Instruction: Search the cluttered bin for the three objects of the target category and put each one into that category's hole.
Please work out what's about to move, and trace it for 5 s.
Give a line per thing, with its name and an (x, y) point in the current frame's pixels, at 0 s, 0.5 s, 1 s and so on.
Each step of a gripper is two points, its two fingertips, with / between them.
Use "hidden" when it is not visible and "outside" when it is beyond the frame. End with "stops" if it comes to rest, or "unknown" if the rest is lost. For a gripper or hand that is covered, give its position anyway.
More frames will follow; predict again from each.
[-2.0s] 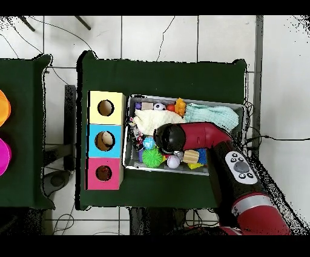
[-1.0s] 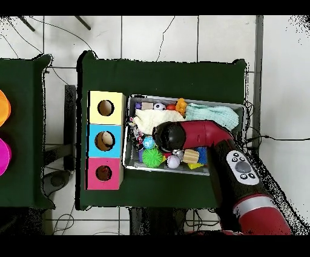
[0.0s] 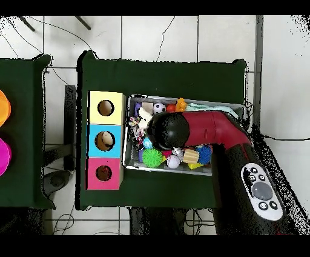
cream cloth: (157, 125) (149, 136) (142, 145) hidden hidden hidden (144, 155) stops
robot gripper: (159, 128)/(159, 132) (149, 136)/(149, 139) (138, 143)/(138, 146) (133, 146)/(133, 150) (131, 147)/(131, 152) (131, 146)/(131, 154) (130, 143)/(131, 157) (133, 142)/(134, 156) (144, 138)/(144, 151) (161, 131)/(162, 144) (175, 128)/(176, 141)

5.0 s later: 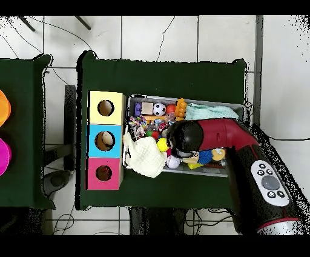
robot gripper: (175, 128)/(176, 141) (183, 128)/(184, 140) (184, 128)/(185, 139) (183, 128)/(184, 140) (183, 125)/(184, 137) (185, 123)/(185, 135) (184, 123)/(184, 135) (180, 124)/(181, 136) (173, 117)/(173, 129) (171, 110)/(172, 122) (175, 106)/(176, 118)

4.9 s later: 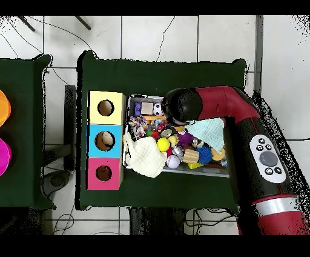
robot gripper: (174, 106)/(175, 118) (176, 105)/(177, 116) (175, 107)/(176, 118) (176, 109)/(177, 120) (179, 111)/(180, 122) (179, 114)/(180, 125) (179, 116)/(180, 126) (181, 117)/(182, 128) (180, 120)/(181, 130) (178, 123)/(178, 134) (175, 126)/(176, 137)

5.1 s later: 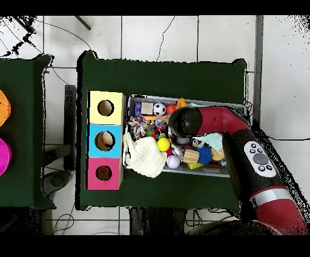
robot gripper: (174, 127)/(175, 137) (174, 127)/(175, 137) (173, 129)/(174, 139) (170, 134)/(171, 142) (168, 137)/(169, 145) (168, 137)/(169, 145) (172, 132)/(173, 141) (180, 126)/(181, 136) (183, 124)/(184, 134) (183, 123)/(184, 134) (182, 127)/(183, 138)

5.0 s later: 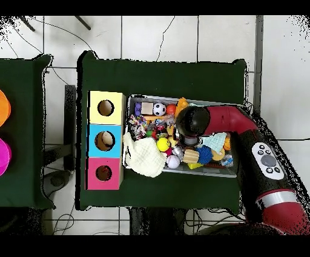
robot gripper: (182, 127)/(183, 138) (182, 128)/(183, 139) (182, 131)/(182, 137) (183, 131)/(183, 135) (186, 127)/(187, 130) (190, 124)/(190, 128) (192, 122)/(192, 126) stops

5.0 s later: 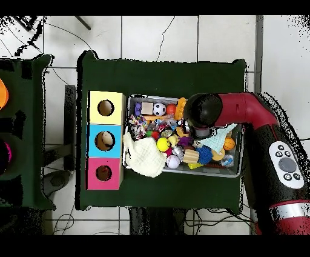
robot gripper: (191, 122)/(192, 126) (183, 129)/(184, 134) (166, 138)/(166, 144) (141, 152)/(142, 157) (113, 170)/(114, 175) (95, 185)/(96, 190) (90, 186)/(91, 191) (90, 180)/(91, 186) (93, 178)/(93, 183) (95, 178)/(96, 183) (93, 183)/(93, 188)

